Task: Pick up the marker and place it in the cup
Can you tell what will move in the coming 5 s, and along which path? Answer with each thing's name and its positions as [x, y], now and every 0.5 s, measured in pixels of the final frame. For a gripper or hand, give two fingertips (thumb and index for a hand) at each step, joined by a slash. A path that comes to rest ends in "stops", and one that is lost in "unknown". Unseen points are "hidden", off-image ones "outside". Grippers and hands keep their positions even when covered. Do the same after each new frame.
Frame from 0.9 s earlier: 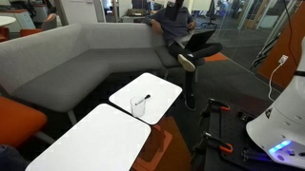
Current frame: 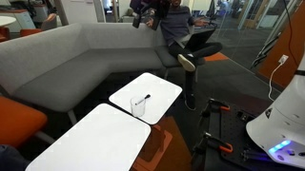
marker with black cap: [142, 100] [142, 100] [142, 100] [142, 100] [142, 100] [142, 100] [142, 100] [141, 98] [139, 92] [138, 82] [138, 83]
human hand on the right: [201, 19]/[208, 24] [198, 20]/[202, 24] [190, 26]/[190, 31] [190, 27]/[190, 31] [190, 27]/[190, 31] [190, 27]/[190, 31] [190, 26]/[189, 31] [190, 26]/[189, 30] [191, 25]/[191, 30] [193, 25]/[195, 29] [193, 25]/[195, 29]
gripper: [152, 29]/[136, 26] [150, 50]/[134, 48] [150, 67]/[134, 64] [150, 80]/[137, 75] [151, 90]/[141, 84] [149, 94]/[140, 88] [150, 97]/[143, 92] [147, 95]/[145, 93] [145, 86]/[143, 84] [143, 75]/[141, 74] [143, 67]/[140, 67]

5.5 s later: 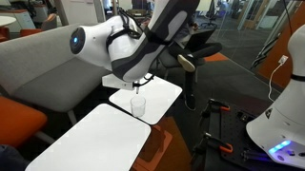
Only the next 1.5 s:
marker with black cap: [138, 85] [141, 90] [140, 91] [137, 92]
gripper: [141, 72]/[137, 71] [145, 78]/[142, 77] [141, 81]/[138, 80] [138, 86]/[135, 85]

